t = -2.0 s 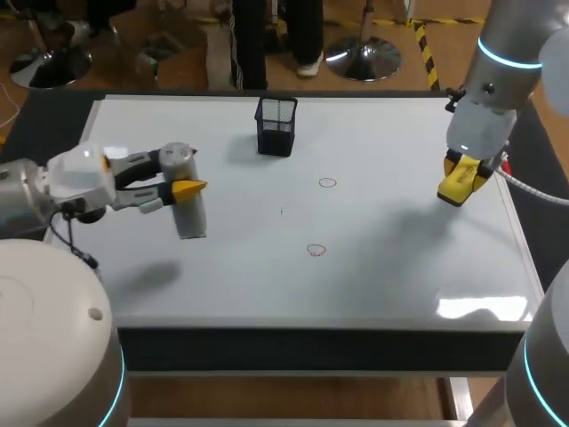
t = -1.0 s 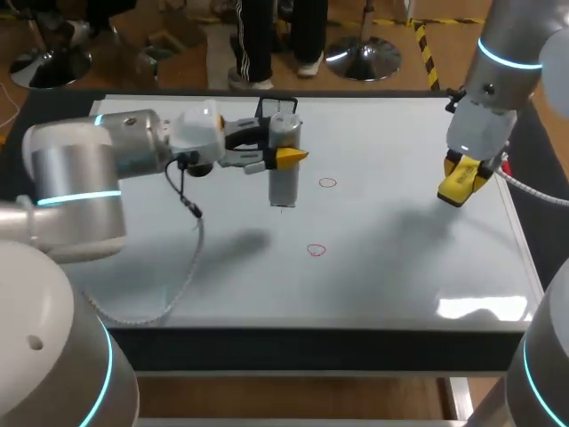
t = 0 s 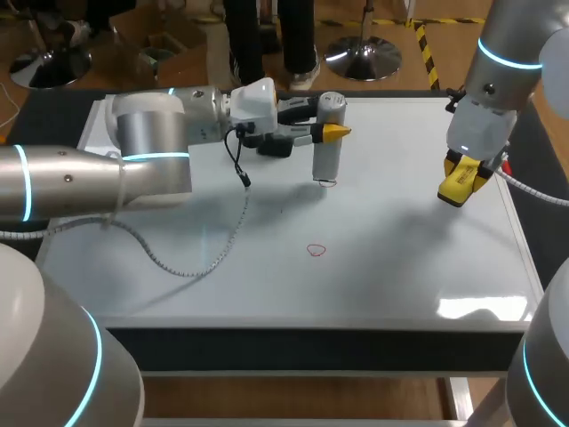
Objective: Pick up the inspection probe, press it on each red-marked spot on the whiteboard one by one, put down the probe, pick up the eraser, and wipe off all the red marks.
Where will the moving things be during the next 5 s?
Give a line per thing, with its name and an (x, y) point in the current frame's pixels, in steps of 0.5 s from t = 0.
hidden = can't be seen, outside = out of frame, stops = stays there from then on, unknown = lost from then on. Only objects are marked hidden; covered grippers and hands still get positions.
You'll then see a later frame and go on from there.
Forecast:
silver inspection probe: (329, 137) (330, 141) (332, 145) (333, 144) (335, 141) (332, 114) (329, 109) (331, 95) (333, 80) (338, 65) (343, 50)
robot's left gripper: (341, 115) (342, 119) (342, 123) (344, 123) (348, 118) (345, 90) (342, 84) (340, 83) (346, 54) (356, 31) (356, 24)

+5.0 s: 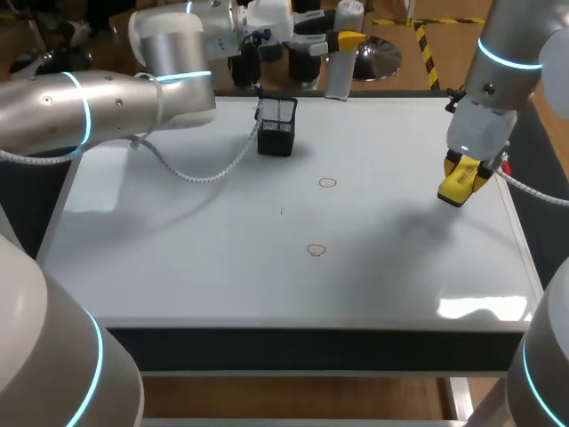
yellow whiteboard eraser: (461, 178) (437, 176) (412, 174) (373, 172) (334, 171) (317, 173) (314, 176) (317, 180) (335, 180) (352, 174) (381, 156)
robot's right gripper: (464, 180) (464, 180) (439, 177) (372, 173) (332, 171) (317, 173) (314, 176) (318, 180) (335, 179) (349, 176) (381, 153)

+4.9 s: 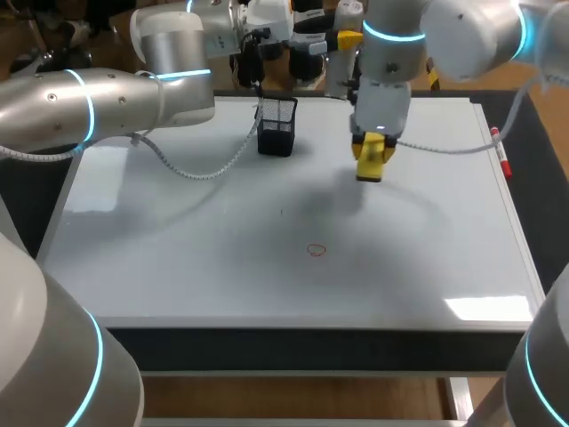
silver inspection probe: (343, 50) (343, 50) (343, 50) (343, 50) (344, 64) (344, 80) (343, 103) (331, 158) (327, 192) (327, 206) (324, 210)
yellow whiteboard eraser: (372, 157) (418, 153) (443, 170) (446, 177) stops
robot's left gripper: (356, 24) (356, 24) (356, 24) (356, 23) (356, 24) (357, 36) (357, 78) (346, 132) (342, 170) (343, 184) (339, 189)
robot's right gripper: (371, 157) (419, 152) (445, 169) (448, 177) stops

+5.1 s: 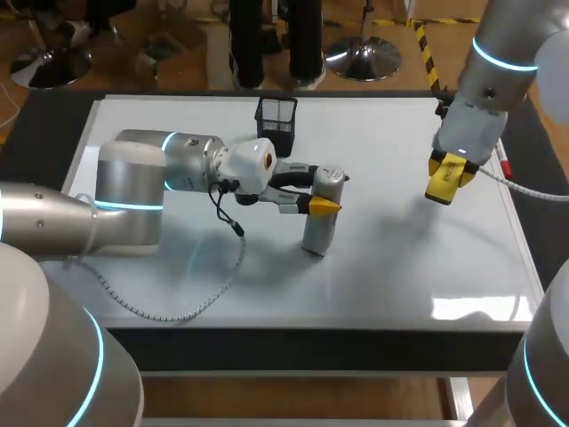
silver inspection probe: (324, 211) (319, 210) (318, 211) (290, 183) (262, 154) (233, 130) (209, 122) (204, 123) stops
yellow whiteboard eraser: (446, 177) (446, 177) (446, 177) (446, 177) (446, 177) (446, 177) (446, 177) (445, 178) (425, 191) (366, 224) (311, 242)
robot's left gripper: (338, 190) (332, 193) (331, 193) (314, 166) (274, 130) (240, 107) (214, 101) (210, 102) stops
robot's right gripper: (449, 177) (449, 177) (449, 177) (449, 177) (449, 177) (449, 177) (449, 177) (449, 177) (427, 190) (365, 226) (312, 241)

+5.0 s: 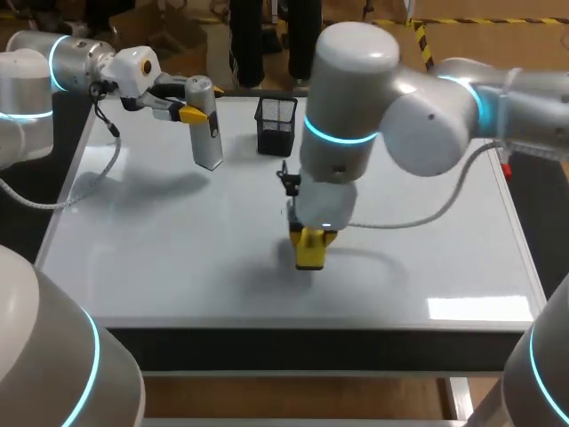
yellow whiteboard eraser: (311, 242) (297, 245) (309, 245) (332, 245) (349, 240) (355, 222) (357, 216) (361, 196) (359, 176) (356, 156) (352, 143)
robot's right gripper: (312, 241) (297, 243) (311, 245) (334, 245) (350, 243) (356, 220) (358, 220) (361, 197) (364, 170) (359, 152) (354, 141)

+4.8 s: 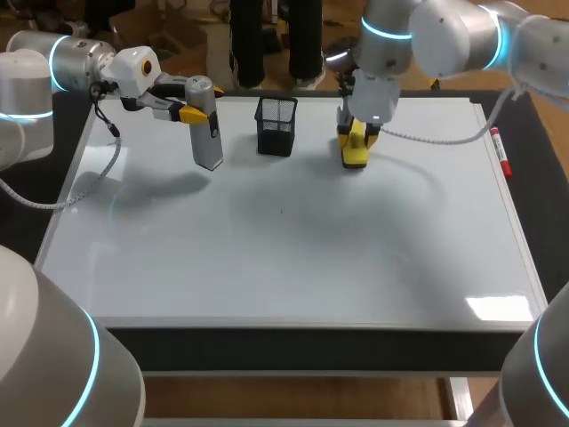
silver inspection probe: (204, 123) (204, 123) (204, 123) (204, 123) (204, 121) (208, 115) (211, 108) (223, 86) (246, 64) (268, 61) (275, 65)
robot's left gripper: (210, 102) (210, 102) (210, 102) (210, 102) (210, 102) (210, 102) (213, 96) (227, 59) (254, 34) (278, 34) (283, 37)
robot's right gripper: (356, 144) (352, 139) (353, 137) (371, 128) (396, 110) (407, 100) stops

